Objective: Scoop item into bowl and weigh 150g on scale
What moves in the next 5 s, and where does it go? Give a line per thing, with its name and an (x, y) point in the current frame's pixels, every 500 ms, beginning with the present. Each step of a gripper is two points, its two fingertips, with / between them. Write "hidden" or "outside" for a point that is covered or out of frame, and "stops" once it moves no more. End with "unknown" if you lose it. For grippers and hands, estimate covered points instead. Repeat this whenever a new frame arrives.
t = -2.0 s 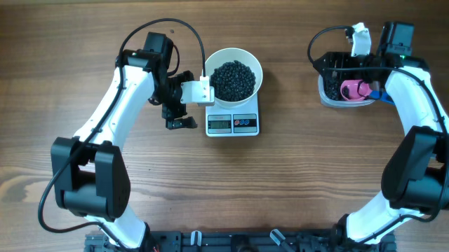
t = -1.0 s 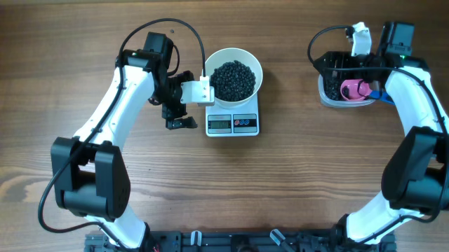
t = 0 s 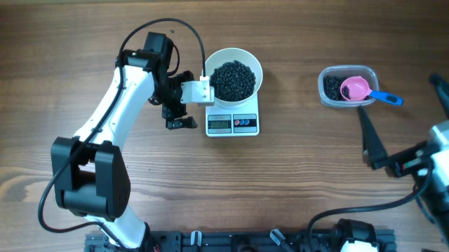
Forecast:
robot's right gripper: (362, 104)/(432, 74) (334, 140)/(394, 119) (354, 141)/(413, 126) (348, 134)/(399, 125) (317, 132)/(355, 125) stops

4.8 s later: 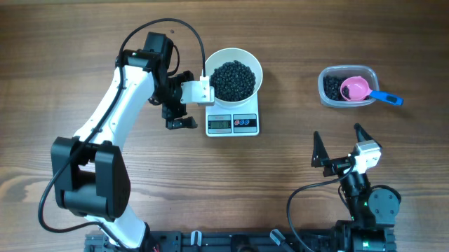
robot's left gripper: (197, 94)/(196, 126) (197, 94)/(196, 126) (197, 94)/(196, 126) (197, 94)/(196, 126) (197, 94)/(196, 126) (192, 95)/(192, 126) (196, 93)/(199, 127) (196, 85)/(210, 120) (197, 99)/(210, 131) (199, 87)/(213, 120) (189, 88)/(205, 114)

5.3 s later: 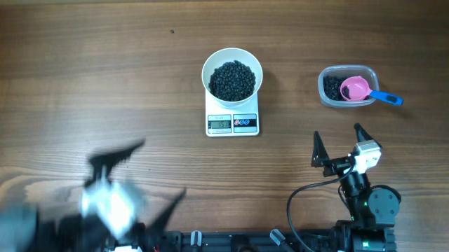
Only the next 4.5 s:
robot's left gripper: (148, 137)/(184, 183) outside (130, 205)/(181, 232) (130, 157)/(177, 184) (82, 146)/(141, 159) (92, 125)/(125, 122) (120, 126)/(156, 130) (117, 135)/(152, 132) stops

